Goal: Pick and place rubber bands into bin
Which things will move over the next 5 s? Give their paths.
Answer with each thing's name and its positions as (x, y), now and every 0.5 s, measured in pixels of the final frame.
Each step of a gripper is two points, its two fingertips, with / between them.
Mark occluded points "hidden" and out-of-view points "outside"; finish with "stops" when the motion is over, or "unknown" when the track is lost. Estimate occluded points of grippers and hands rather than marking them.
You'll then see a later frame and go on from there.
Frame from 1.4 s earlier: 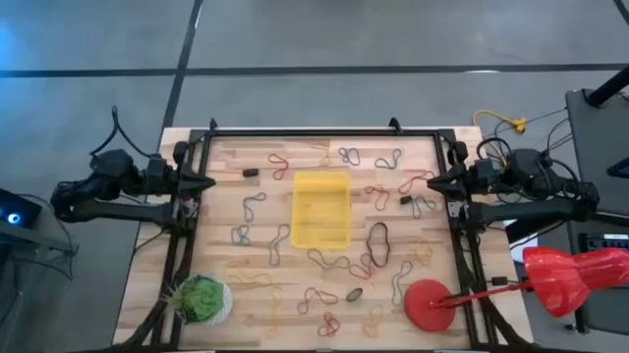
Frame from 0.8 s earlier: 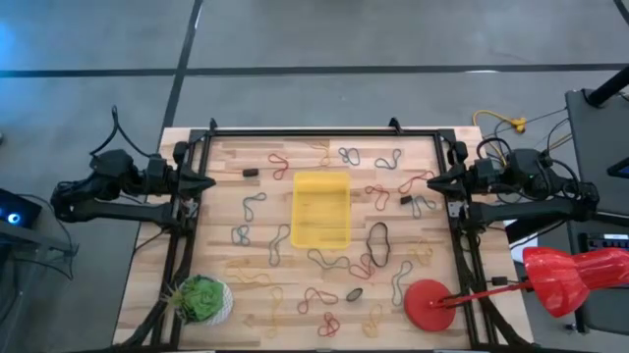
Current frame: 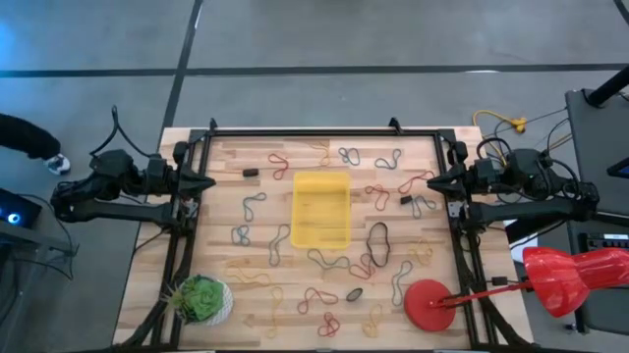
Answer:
robot's left gripper: (231, 186)/(231, 186) (231, 186)/(231, 186) (231, 186)/(231, 186) (231, 186)/(231, 186) (231, 186)/(231, 186) (231, 186)/(231, 186) (231, 186)/(231, 186) (231, 186)/(231, 186) (231, 186)/(231, 186) (231, 186)/(231, 186) (220, 167)/(220, 167)
robot's right gripper: (424, 185)/(424, 184) (424, 185)/(424, 184) (424, 185)/(424, 184) (424, 185)/(424, 184) (424, 185)/(424, 184) (424, 185)/(424, 184) (424, 185)/(424, 184) (424, 185)/(424, 184) (422, 178)/(422, 177) (417, 159)/(417, 158) (415, 159)/(415, 158)

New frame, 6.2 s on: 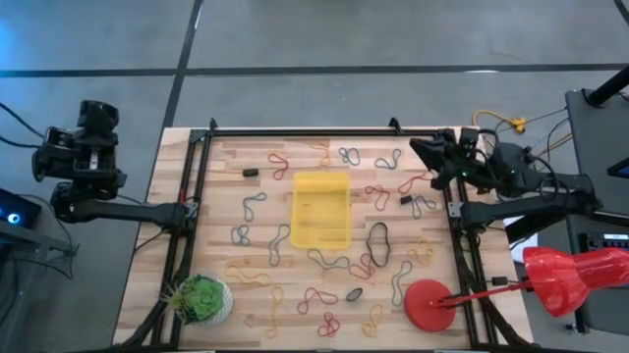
small black rubber band: (354, 294) (354, 294) (354, 294) hidden hidden hidden hidden hidden (319, 210) stops
robot's left gripper: (129, 105)/(129, 105) (180, 126)/(180, 126) (228, 159)/(228, 159) (225, 168)/(225, 168) (208, 163)/(208, 163) (213, 165)/(213, 165) (213, 164)/(213, 164) (217, 162)/(217, 162) (246, 167)/(248, 171) (243, 162)/(247, 170) (248, 166)/(251, 174)
robot's right gripper: (407, 142)/(407, 142) (363, 190)/(364, 186) (387, 263)/(381, 249) (359, 304)/(355, 290) (355, 306)/(352, 297) (359, 301)/(358, 295) (343, 268)/(343, 268) (321, 211)/(323, 208) (342, 215)/(347, 202) (377, 215)/(381, 201) (382, 213)/(386, 200)

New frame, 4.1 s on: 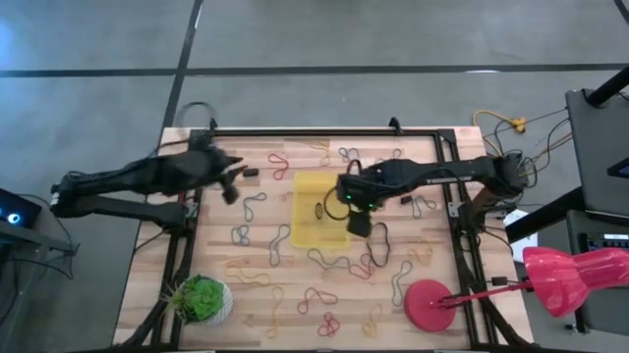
short wide black rubber band: (251, 173) (251, 173) (251, 173) (251, 173) (250, 173) (250, 173) hidden (313, 189) stops
robot's left gripper: (250, 163)/(253, 168) (245, 163)/(249, 171) (249, 167)/(251, 175) (251, 164)/(253, 171) (250, 172)/(252, 179) (250, 170)/(250, 170) (283, 161)/(283, 161) (318, 189)/(318, 190) (299, 177)/(301, 189) (260, 195)/(264, 203) (267, 192)/(271, 199)
robot's right gripper: (354, 218)/(358, 204) (379, 213)/(382, 199) (380, 213)/(385, 200) (360, 213)/(366, 200) (356, 213)/(362, 200) (356, 213)/(362, 200) (368, 210)/(374, 197) (387, 214)/(394, 201) (385, 220)/(391, 207) (383, 221)/(389, 209) (386, 234)/(397, 229)

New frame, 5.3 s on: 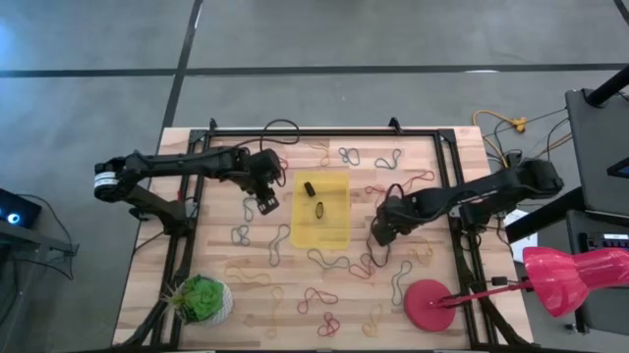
large black rubber band: (378, 244) (378, 244) (377, 239) (347, 197) (329, 196) (319, 201) stops
red rubber band: (279, 166) (279, 166) (279, 166) (279, 166) (279, 166) (279, 166) (279, 166) (279, 166) (280, 166) (290, 170) (290, 176)
robot's left gripper: (269, 190)/(273, 197) (269, 189)/(273, 196) (270, 188)/(274, 195) (269, 184)/(273, 191) (266, 171)/(270, 179) (273, 161)/(275, 168) (285, 156)/(284, 164) (283, 164)/(281, 171) (281, 170)/(281, 171) (299, 172)/(299, 172) (289, 159)/(289, 159)
robot's right gripper: (384, 235)/(395, 230) (381, 238)/(390, 231) (382, 224)/(382, 224) (348, 183)/(348, 183) (327, 197)/(330, 193) (340, 175)/(349, 163) (348, 177)/(357, 166) stops

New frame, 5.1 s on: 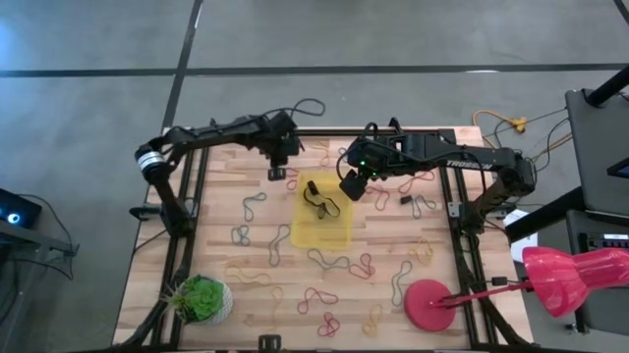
red rubber band: (290, 177) (290, 177) (290, 177) (288, 179) (285, 183) (285, 183) (285, 184) (285, 189) (297, 191) (317, 185) (324, 188)
robot's left gripper: (287, 162)/(287, 163) (294, 163)/(293, 171) (290, 172)/(290, 177) (277, 186)/(277, 186) (285, 165)/(285, 166) (282, 173)/(283, 180) (281, 183)/(281, 185) (283, 190)/(283, 190) (288, 181)/(288, 181) (324, 184)/(324, 184) (321, 172)/(322, 181)
robot's right gripper: (349, 175)/(358, 164) (352, 177)/(361, 166) (352, 177)/(361, 166) (352, 177)/(361, 166) (350, 178)/(359, 167) (351, 179)/(360, 168) (351, 179)/(360, 169) (351, 179)/(360, 169) (351, 180)/(360, 169) (352, 180)/(361, 169) (360, 183)/(368, 171)

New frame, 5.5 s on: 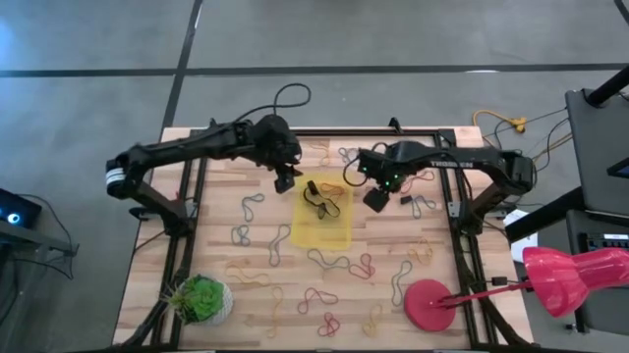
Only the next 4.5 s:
red rubber band: (378, 196) (378, 196) (378, 196) (378, 197) (362, 198) (334, 200) (320, 204) stops
robot's left gripper: (299, 164)/(301, 173) (298, 166)/(300, 174) (298, 166)/(300, 175) (297, 166)/(300, 175) (297, 165)/(300, 174) (287, 170)/(289, 179) (257, 187)/(260, 196) (241, 198)/(245, 205) (242, 191)/(248, 197) (246, 198)/(251, 204)
robot's right gripper: (379, 200)/(387, 190) (376, 194)/(388, 190) (376, 197)/(385, 191) (376, 194)/(378, 193) (370, 185)/(370, 185) (332, 179)/(332, 179) (331, 197)/(336, 188) (336, 197)/(342, 186) (337, 198)/(343, 188) (340, 199)/(347, 189)

